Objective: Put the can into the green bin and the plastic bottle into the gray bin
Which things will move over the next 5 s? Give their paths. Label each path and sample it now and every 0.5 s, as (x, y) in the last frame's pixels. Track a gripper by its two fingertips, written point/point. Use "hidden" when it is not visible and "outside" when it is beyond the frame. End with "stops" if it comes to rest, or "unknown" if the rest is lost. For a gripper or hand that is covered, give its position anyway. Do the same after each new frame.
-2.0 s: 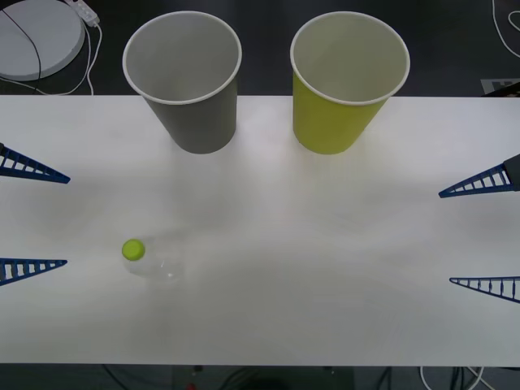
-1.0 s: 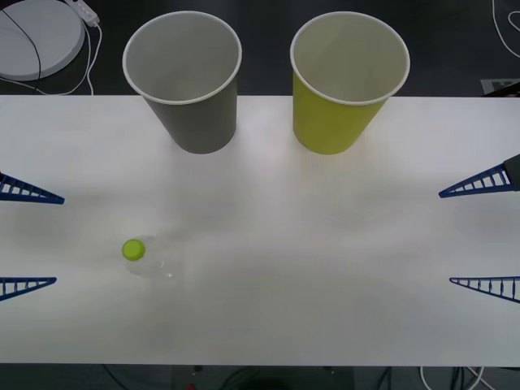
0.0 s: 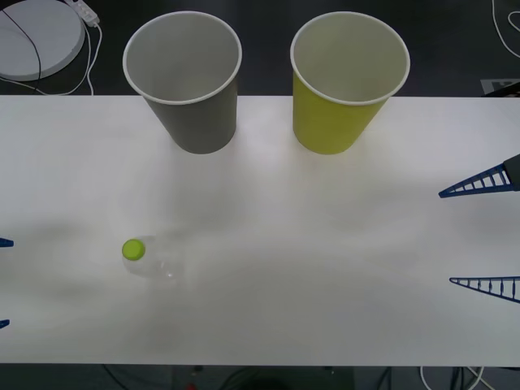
robot's left gripper: (7, 322)/(11, 249) (19, 334)/(17, 263) (38, 338)/(33, 271) (71, 326)/(59, 264) (105, 308)/(88, 252) (134, 299)/(116, 244) (152, 290)/(133, 237) (169, 284)/(148, 233) (177, 280)/(157, 229) (180, 276)/(159, 225) (180, 266)/(167, 234)

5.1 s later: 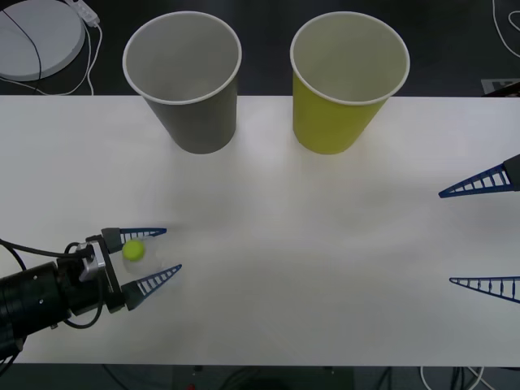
clear plastic bottle with green cap: (154, 258) (155, 255) (150, 253) (136, 250) (113, 242) (89, 230) (66, 214) (42, 191) (21, 163) (8, 140) (2, 117)
robot's left gripper: (179, 263)/(168, 236) (175, 253)/(172, 245) (171, 250)/(168, 242) (156, 245)/(152, 236) (136, 233)/(131, 225) (113, 220)/(108, 212) (92, 204)/(87, 196) (70, 180)/(65, 172) (47, 150)/(40, 143) (33, 128)/(27, 121) (7, 102)/(2, 95)

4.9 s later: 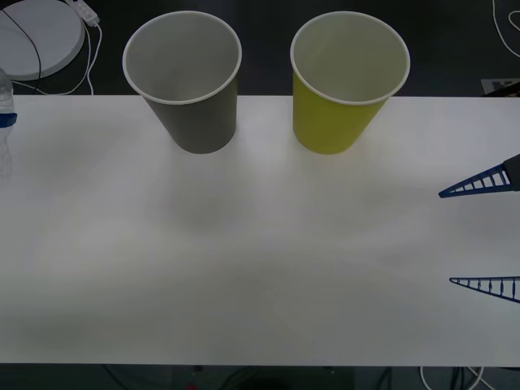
clear plastic bottle with green cap: (2, 117) hidden (3, 76) (14, 61) (34, 44) (67, 29) (98, 20) (127, 16) (141, 13) (145, 13) (154, 21)
robot's left gripper: (10, 106)/(4, 99) outside (22, 74)/(17, 67) (42, 59)/(37, 52) (66, 38)/(62, 32) (99, 19)/(95, 13) (133, 5)/outside outside outside outside (191, 11)/outside

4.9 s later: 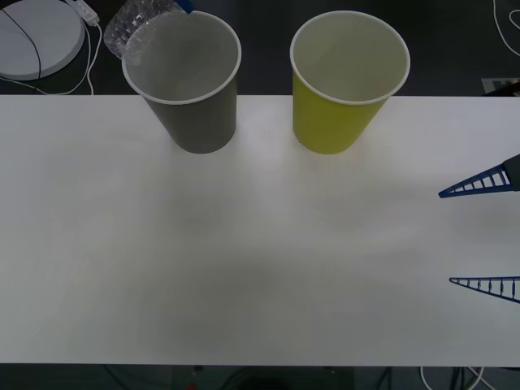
clear plastic bottle with green cap: (150, 15) (178, 64) (204, 91) (185, 79) (187, 95) (192, 86) (188, 92) stops
robot's left gripper: (189, 9)/outside (195, 19)/outside (191, 19)/outside (168, 32)/outside (147, 62)/(126, 20) (137, 88)/(115, 44) (115, 130)/(96, 81) (88, 180)/(78, 122) (73, 218)/(74, 153) (60, 248)/(68, 176) (46, 268)/(58, 192)

